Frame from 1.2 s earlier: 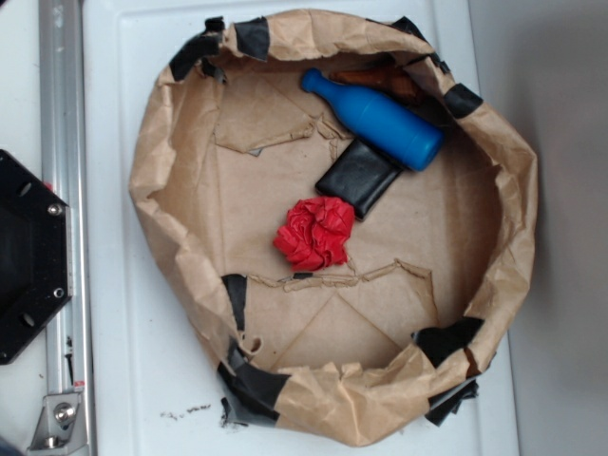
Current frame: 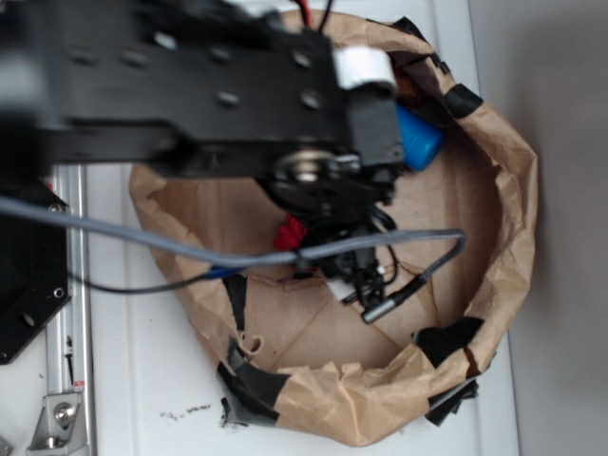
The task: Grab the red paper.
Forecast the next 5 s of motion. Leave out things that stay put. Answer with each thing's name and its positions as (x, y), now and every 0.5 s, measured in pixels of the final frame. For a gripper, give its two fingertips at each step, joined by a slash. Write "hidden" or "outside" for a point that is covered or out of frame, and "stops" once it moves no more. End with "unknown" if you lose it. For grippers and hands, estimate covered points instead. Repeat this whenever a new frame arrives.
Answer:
black robot gripper: (342, 280)/(310, 200) (342, 297)/(328, 210) (318, 306)/(313, 212) (319, 289)/(299, 202) (332, 272)/(291, 195) (340, 280)/(289, 207) (355, 289)/(300, 209) (343, 288)/(299, 207) (322, 287)/(296, 201) (321, 279)/(300, 197) (337, 265)/(324, 186)

